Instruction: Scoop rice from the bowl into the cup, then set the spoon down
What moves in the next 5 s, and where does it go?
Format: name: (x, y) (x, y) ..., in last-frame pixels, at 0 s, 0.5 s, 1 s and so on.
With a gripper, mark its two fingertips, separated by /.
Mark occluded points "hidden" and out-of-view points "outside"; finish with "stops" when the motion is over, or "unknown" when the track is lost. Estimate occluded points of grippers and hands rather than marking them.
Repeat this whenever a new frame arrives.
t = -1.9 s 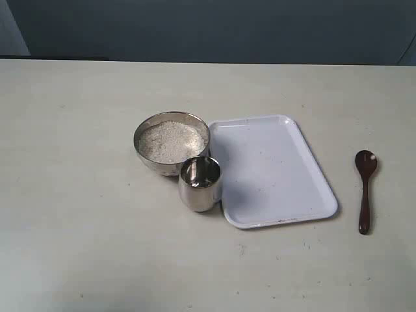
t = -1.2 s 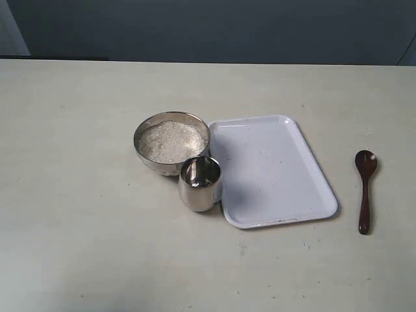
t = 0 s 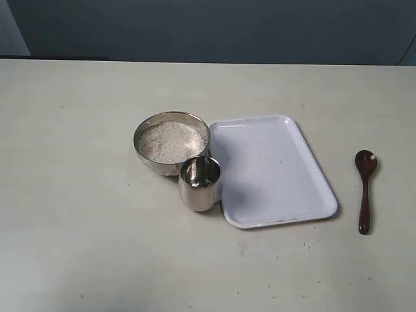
dark red wooden spoon: (365, 190) (365, 190) (365, 190) (365, 190) (365, 190) (365, 190) (365, 190) (366, 191) (369, 199) (360, 171) (302, 108)
robot's right gripper: outside (404, 210)/(407, 210) (391, 218)/(402, 218) (347, 189)/(378, 192) (349, 200)/(382, 201) (351, 190)/(385, 191) (349, 195)/(382, 197) (357, 216)/(381, 217) (362, 219)/(374, 220) (379, 204)/(391, 200) (328, 120)/(334, 109)

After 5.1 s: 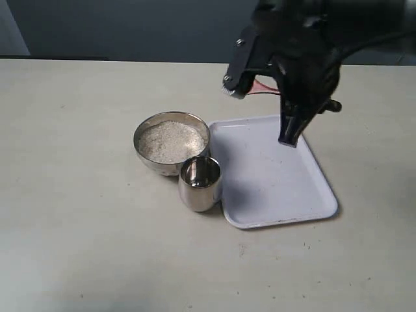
dark red wooden spoon: (288, 95) hidden hidden hidden hidden hidden hidden hidden (197, 140) (197, 120) (208, 117)
robot's right gripper: (313, 111)/(317, 98) (276, 103)/(274, 91) (252, 112)/(249, 101) (227, 107)/(224, 96) (240, 114)/(237, 103) (238, 119)/(236, 108) (233, 127)/(231, 116) (228, 135)/(226, 125) (228, 133)/(226, 122) (221, 126)/(221, 115) (238, 134)/(240, 123)

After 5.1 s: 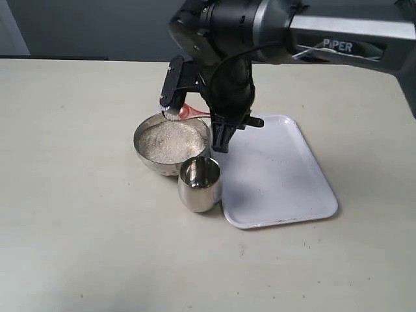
dark red wooden spoon: (211, 117) (224, 132) (237, 148) (250, 163) (259, 160) (252, 152) (246, 149) (243, 150) (242, 147) (237, 148) (239, 139)
robot's right gripper: (238, 129)/(241, 118) (244, 116)/(247, 104) (288, 159)/(292, 147) (288, 179)/(290, 165) (297, 176)/(298, 162) (287, 167)/(288, 154) (279, 162)/(281, 149) (279, 164)/(279, 151) (280, 152)/(280, 140) (276, 149)/(275, 136) (278, 142)/(278, 130)

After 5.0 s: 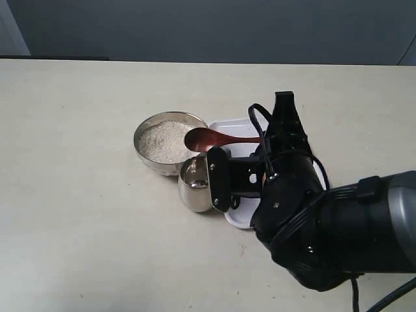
dark red wooden spoon: (239, 140) (233, 135) (250, 125) (281, 128) (306, 132) (294, 143) (282, 154) (276, 161) (276, 166) stops
robot's right gripper: (278, 143)/(278, 131) (272, 136)/(272, 124) (288, 141)/(290, 128) (310, 148)/(320, 139) (319, 166)/(329, 161) (298, 180)/(307, 175) (288, 185)/(297, 181) (285, 186)/(294, 182) (282, 190)/(301, 182) (399, 105)/(399, 105) outside

